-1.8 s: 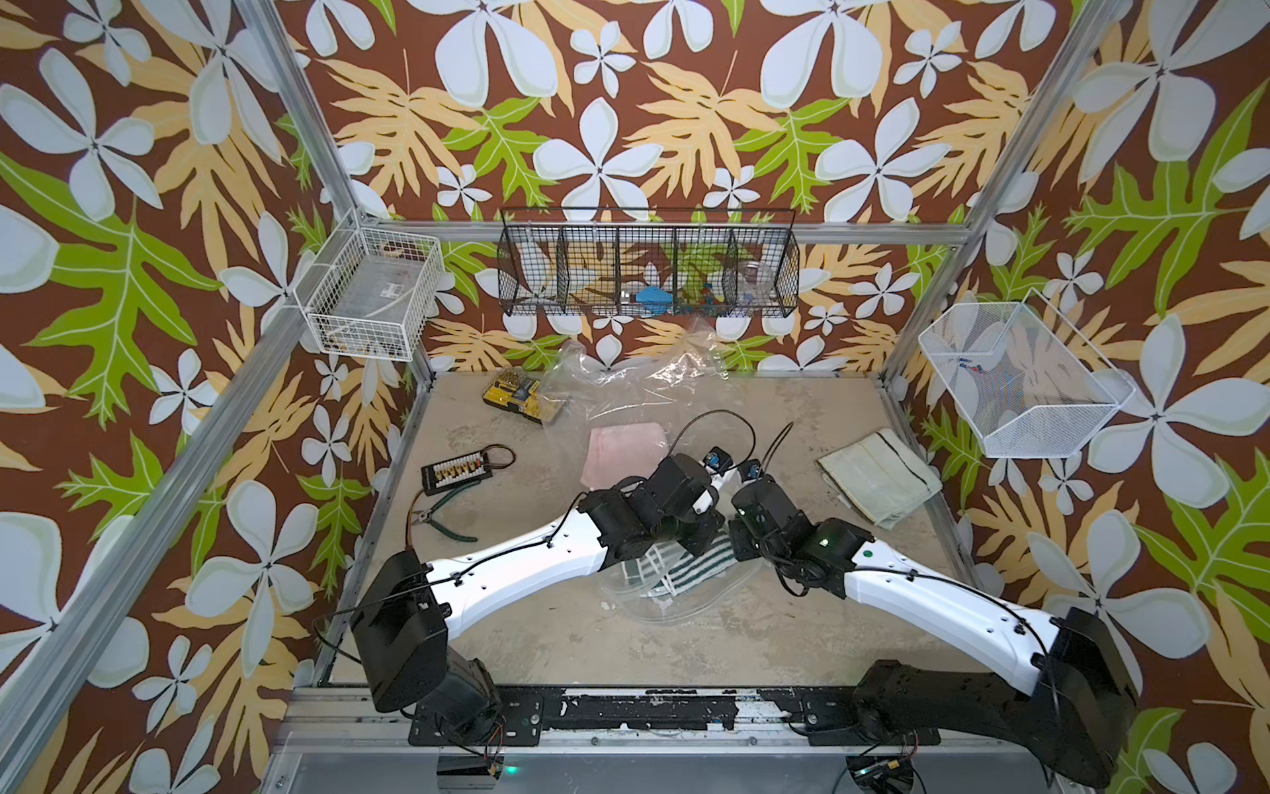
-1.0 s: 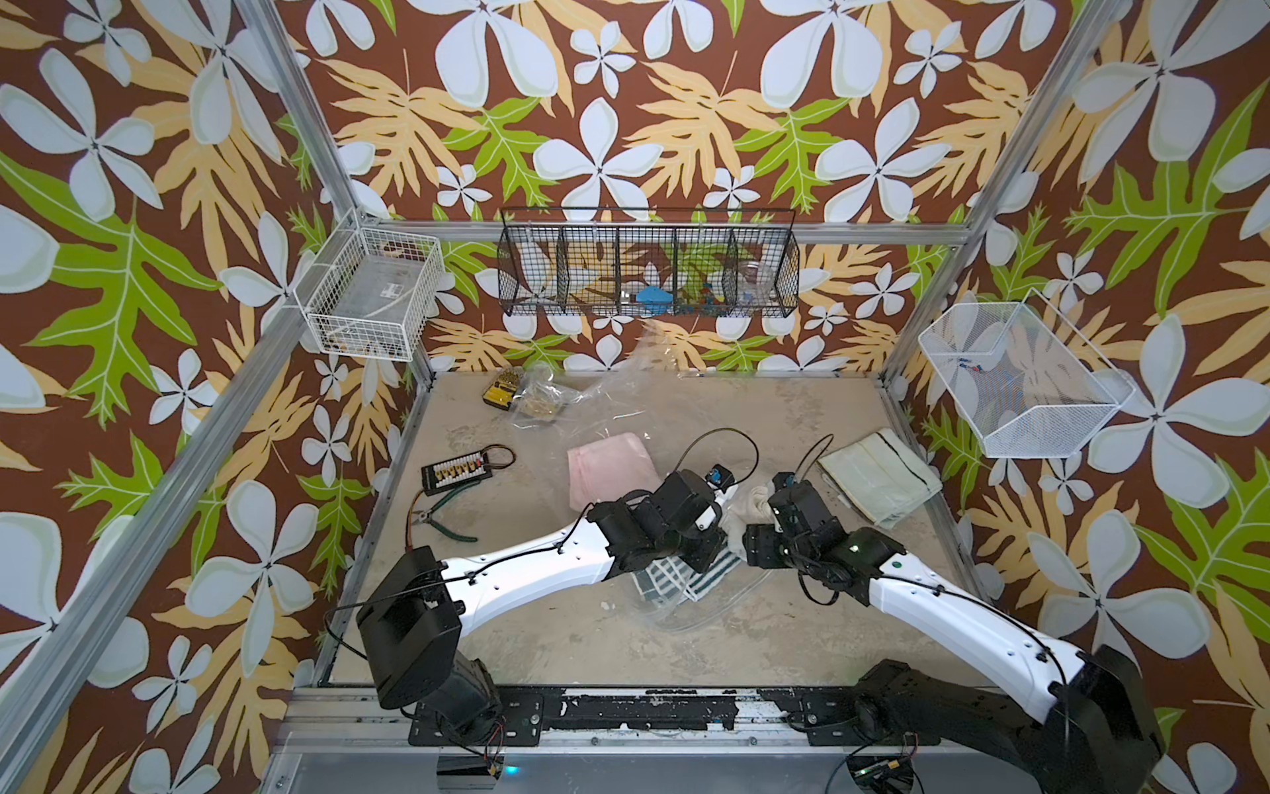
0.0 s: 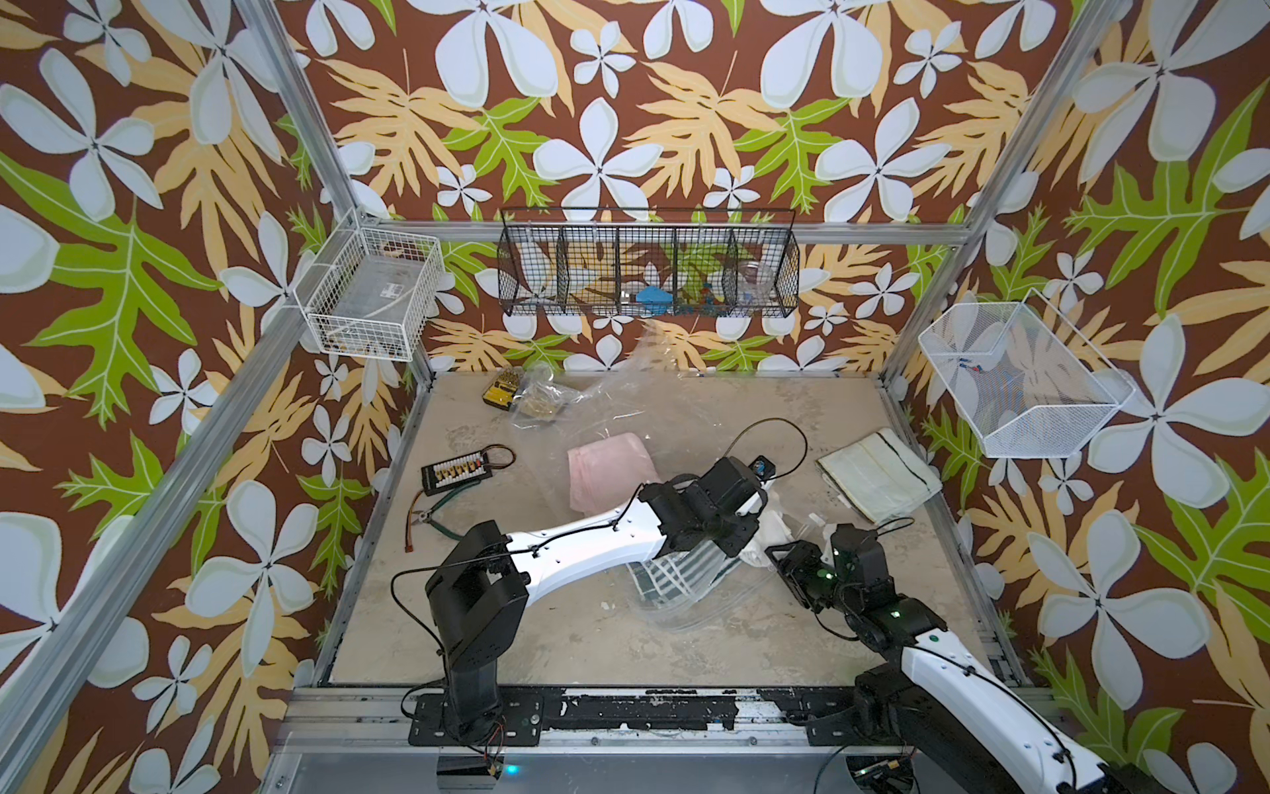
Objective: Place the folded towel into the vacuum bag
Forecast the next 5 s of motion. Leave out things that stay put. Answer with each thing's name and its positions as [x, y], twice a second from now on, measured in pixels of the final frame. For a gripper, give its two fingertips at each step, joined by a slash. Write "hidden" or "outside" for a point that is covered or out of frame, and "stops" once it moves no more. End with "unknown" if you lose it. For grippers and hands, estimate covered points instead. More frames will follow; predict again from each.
clear plastic vacuum bag: [647, 484] [647, 484] [647, 484] [639, 490] [623, 505] [613, 515] [611, 516] [610, 514] [623, 502] [636, 489] [634, 484]
green and white striped towel: [679, 562] [679, 562] [682, 562] [689, 562] [688, 563] [688, 567] [684, 569] [670, 578] [653, 577] stops
pink folded towel: [613, 472] [613, 472] [614, 474] [608, 484] [594, 513] [588, 535] [576, 534] [562, 525] [574, 498] [589, 479] [592, 480]
white folded towel: [754, 526] [755, 526] [751, 520] [729, 493] [698, 472] [683, 473] [681, 479] [679, 490] [690, 496] stops
robot's left gripper: [736, 513]/[751, 527] [750, 517]/[754, 520] [758, 522]/[759, 523] [770, 524]/[770, 524] [775, 515]/[775, 516] [767, 508]/[775, 516] [684, 524]/[709, 537] [605, 571]/[630, 569] [615, 532]/[639, 529] [618, 490]/[643, 489] [656, 559]/[679, 559]
robot's right gripper: [767, 551]/[778, 570] [762, 557]/[768, 579] [766, 551]/[768, 567] [762, 522]/[763, 525] [725, 483]/[726, 483] [705, 473]/[709, 477] [723, 493]/[732, 506] [716, 551]/[722, 558] [708, 583]/[716, 589] [767, 517]/[786, 529] [724, 496]/[746, 499]

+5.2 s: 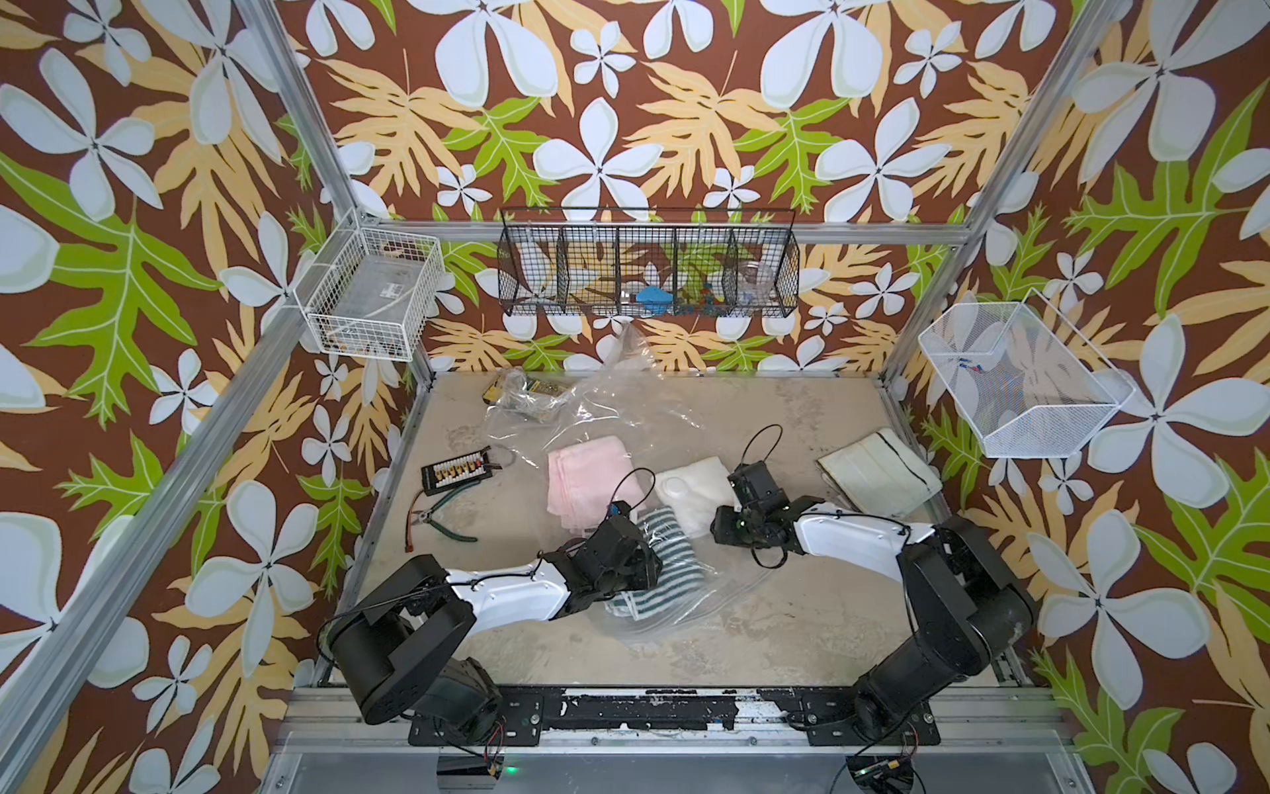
pale green folded towel: [879, 476] [879, 476] [879, 476] [867, 480] [800, 496] [788, 490] [790, 488] [794, 494] [792, 496] [777, 500] [765, 503]
green and white striped towel: [651, 566] [613, 548] [611, 548] [609, 548] [603, 550] stops
robot's left gripper: [636, 567]/[658, 565] [608, 529]/[631, 525] [632, 517]/[655, 516] [634, 509]/[657, 510] [641, 481]/[664, 481] [719, 477]/[743, 484] [755, 479]/[777, 486] [772, 489]/[784, 493] [778, 494]/[787, 495] [749, 493]/[758, 493] [715, 500]/[725, 502]
robot's right gripper: [711, 528]/[730, 531] [743, 472]/[773, 482] [818, 457]/[857, 473] [815, 472]/[823, 475] [747, 509]/[776, 505] [809, 505]/[851, 525] [806, 496]/[825, 508] [818, 493]/[827, 495] [811, 488]/[820, 489] [774, 496]/[782, 497] [780, 490]/[789, 490]

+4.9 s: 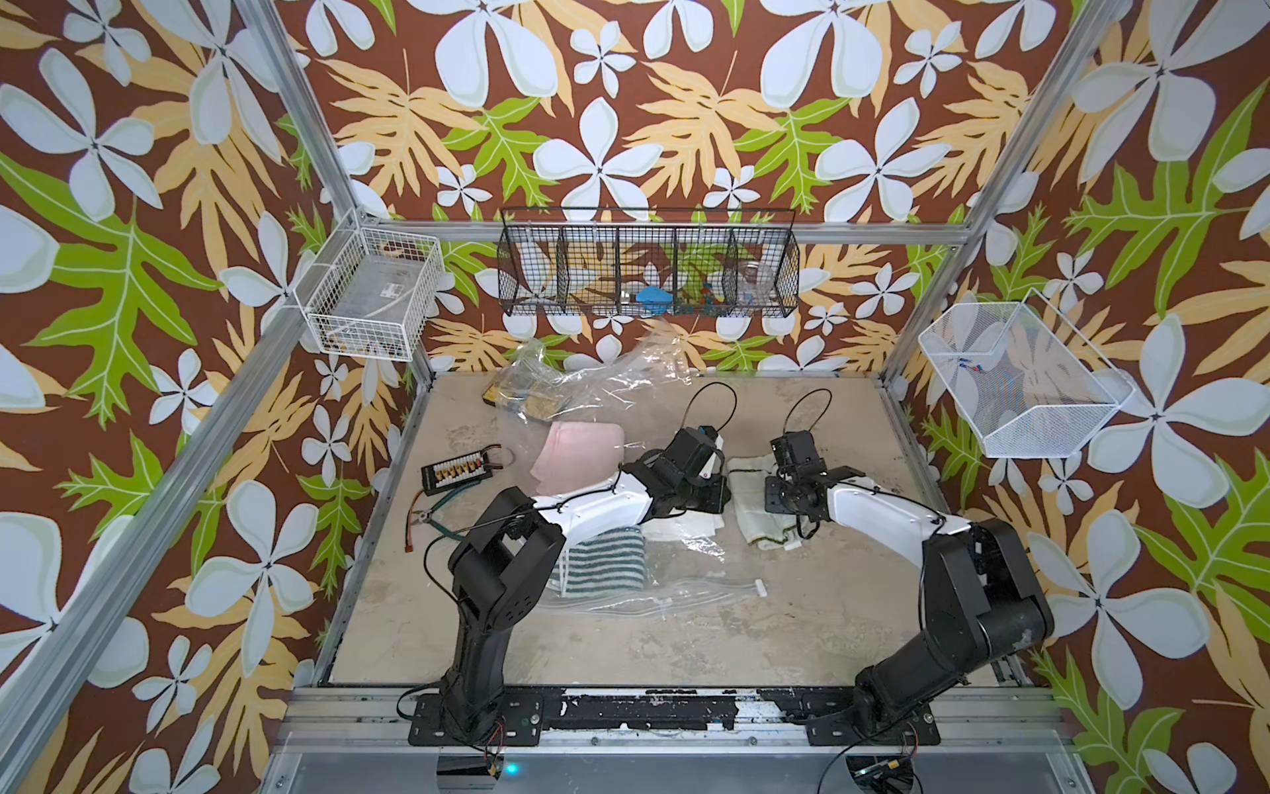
pale green folded towel: [766, 502] [763, 504] [754, 508] [761, 508] [771, 514] [775, 527] [780, 541] [779, 554] [769, 568] [756, 578] [709, 600]
robot's left gripper: [722, 495]/[731, 497] [698, 511]/[709, 513] [675, 512]/[687, 515] [656, 516]/[674, 523] [656, 545]/[680, 566] [652, 585]/[670, 616] [663, 550]/[664, 551] [688, 525]/[688, 526] [687, 520]/[688, 520] [683, 510]/[683, 511] [697, 507]/[697, 507]
robot's right gripper: [779, 497]/[788, 497] [757, 504]/[769, 502] [729, 513]/[766, 507] [738, 513]/[759, 510] [765, 501]/[777, 499] [763, 529]/[776, 528] [774, 544]/[786, 543] [774, 560]/[786, 559] [765, 571]/[778, 568] [750, 587]/[763, 581] [687, 602]/[698, 595]

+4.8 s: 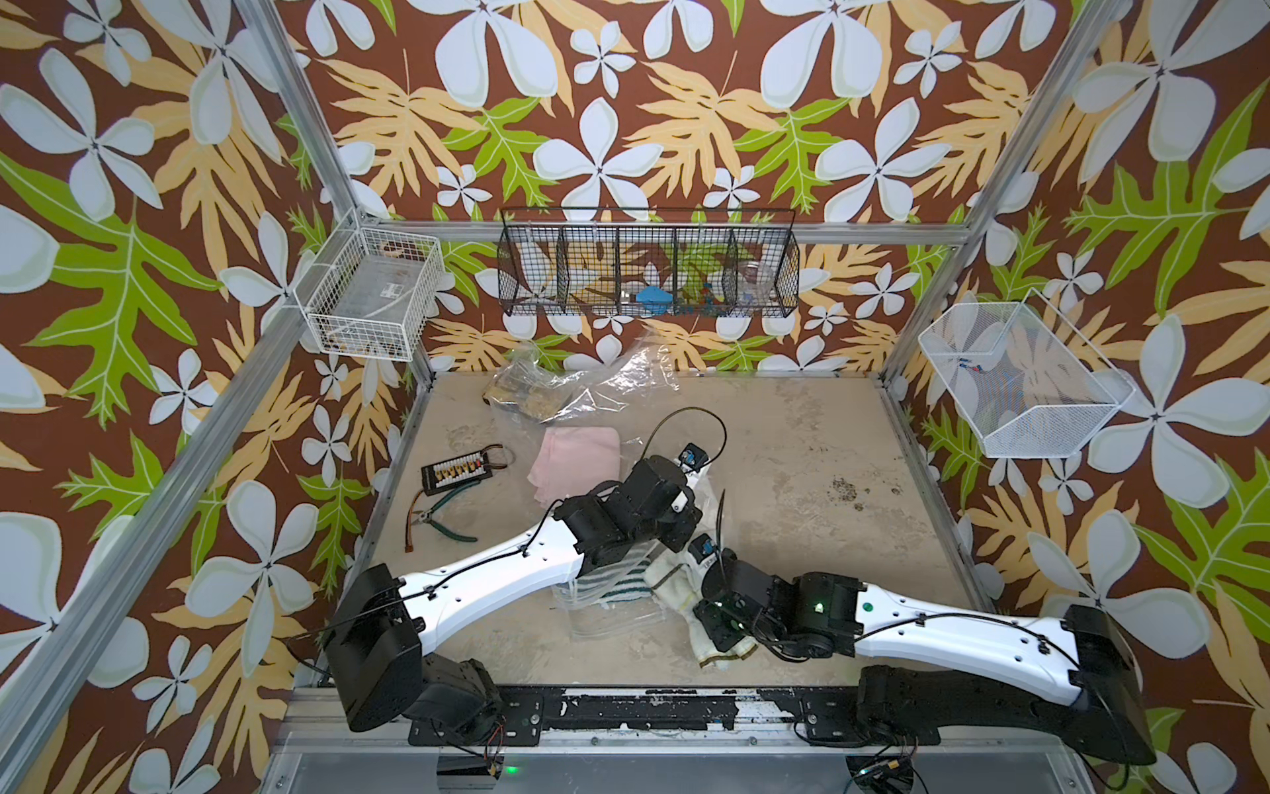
pale green folded towel: [702, 603] [718, 594] [722, 586] [724, 578] [726, 580] [728, 582] [723, 587] [730, 584] [744, 576] stops
green and white striped towel: [607, 558] [621, 559] [631, 556] [635, 554] [635, 558] [637, 562] [638, 560] [640, 560] [640, 559] [634, 551] [630, 547]
white folded towel: [677, 504] [678, 498] [681, 486] stops
robot's left gripper: [691, 507]/[692, 507] [703, 513]/[703, 513] [707, 511]/[708, 512] [710, 520]/[711, 521] [713, 530]/[715, 532] [731, 530]/[733, 532] [737, 522]/[739, 524] [739, 522]/[740, 524] [734, 534]/[742, 542] [719, 546]/[740, 570] [722, 541]/[735, 557]
robot's right gripper: [697, 611]/[708, 603] [706, 591]/[718, 586] [715, 587]/[727, 582] [709, 575]/[741, 567] [740, 585]/[777, 587] [736, 583]/[755, 588] [728, 579]/[731, 578] [744, 561]/[747, 560] [765, 546]/[782, 546] [763, 588]/[796, 595] [750, 608]/[770, 622]

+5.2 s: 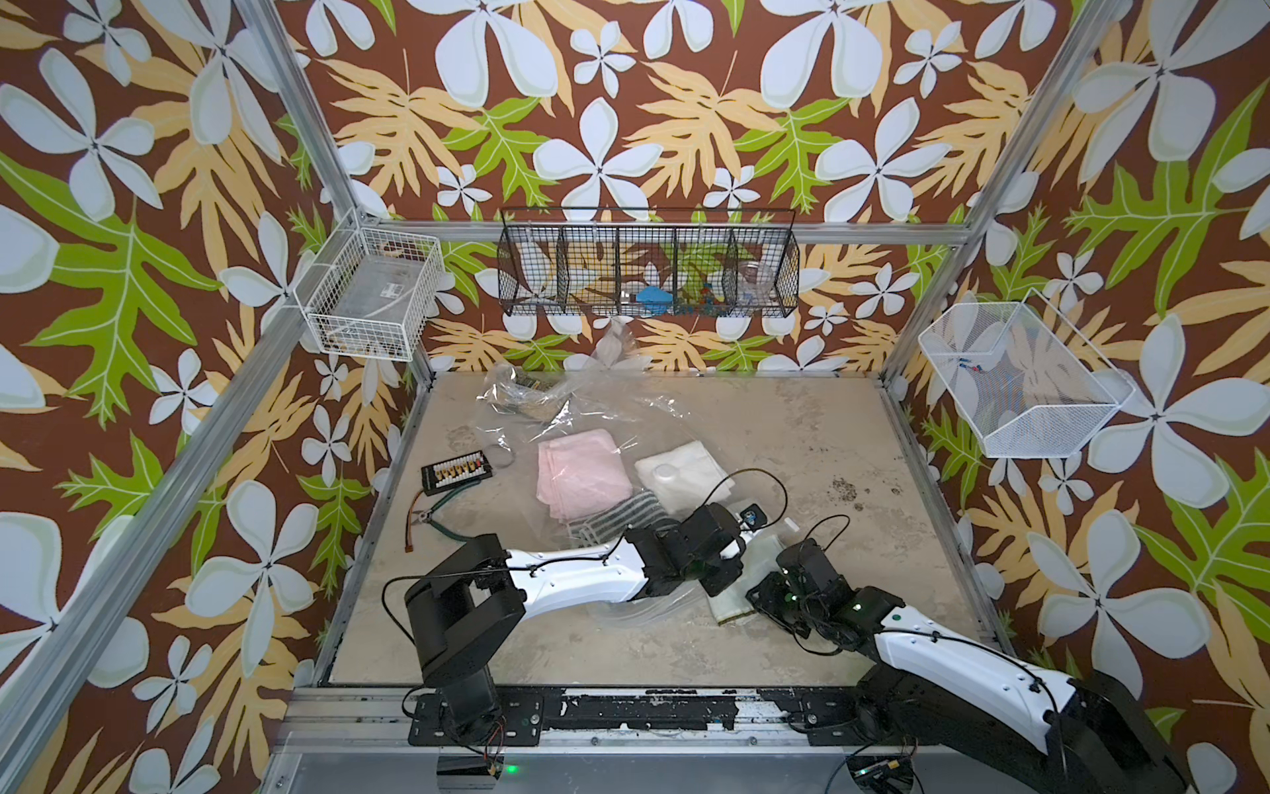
pale green folded towel: [750, 566] [748, 556] [746, 554] [740, 534] [725, 513] [722, 507] stops
white folded towel: [683, 478] [681, 476] [681, 476] [677, 466] [669, 457] [665, 455] stops
robot's left gripper: [732, 551]/[736, 557] [728, 529]/[746, 552] [732, 535]/[741, 548] [742, 540]/[743, 541] [748, 535]/[748, 536] [727, 518]/[742, 535] [710, 530]/[726, 542] [681, 568]/[697, 579] [655, 577]/[679, 595] [654, 602]/[683, 633] [624, 617]/[643, 646]
robot's right gripper: [749, 596]/[762, 606] [755, 579]/[762, 584] [759, 577]/[764, 580] [750, 557]/[753, 559] [737, 531]/[740, 533] [735, 525]/[759, 536] [778, 530]/[815, 549] [785, 516]/[806, 541] [778, 515]/[789, 537] [781, 513]/[785, 522] [783, 508]/[785, 515]

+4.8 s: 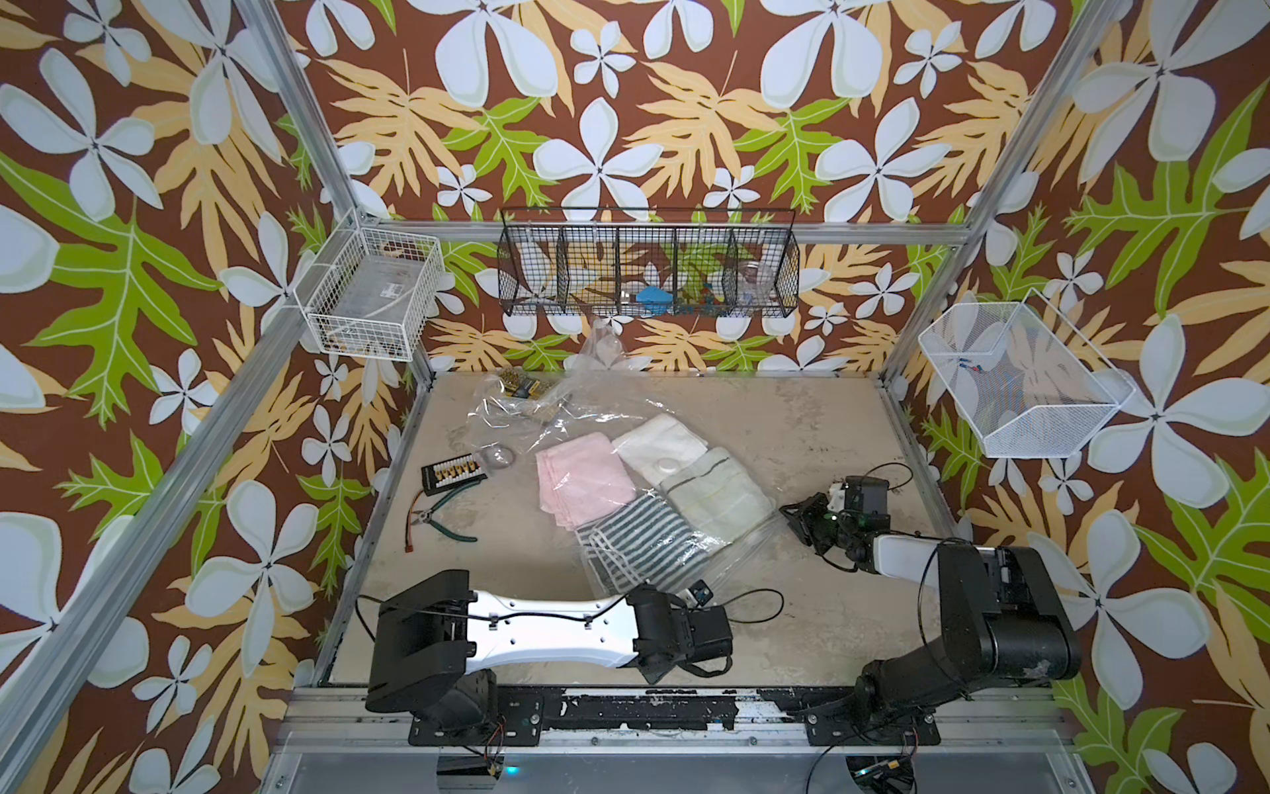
pale green folded towel: [720, 498] [720, 495] [732, 468] [751, 429] [764, 380] [760, 378] [737, 477] [746, 489] stops
clear plastic vacuum bag: [629, 478] [629, 478] [670, 459] [720, 431] [726, 387] [743, 347] [728, 484] [727, 539] [726, 576] stops
green and white striped towel: [641, 546] [644, 544] [663, 522] [688, 492] [691, 452] [675, 422] [655, 487] [660, 505] stops
pink folded towel: [583, 480] [583, 482] hidden hidden [655, 504] [657, 445] [660, 447] [655, 454] stops
white folded towel: [659, 451] [657, 449] [683, 447] [718, 437] [728, 394] [726, 381] [724, 433] stops
robot's left gripper: [630, 616]/[654, 651] [642, 619]/[643, 620] [664, 555]/[665, 556] [679, 460]/[681, 461] [643, 366]/[644, 367] [636, 350]/[638, 351] [642, 468]/[665, 483] [608, 452]/[640, 461] [563, 455]/[594, 446] [569, 447]/[591, 439] [578, 452]/[582, 451]
robot's right gripper: [782, 509]/[785, 517] [784, 504]/[784, 504] [802, 415]/[802, 415] [839, 292]/[839, 293] [844, 229]/[844, 229] [884, 239]/[885, 239] [839, 445]/[844, 450] [841, 408]/[867, 420] [759, 495]/[783, 504] [751, 503]/[774, 511] [754, 513]/[773, 520]

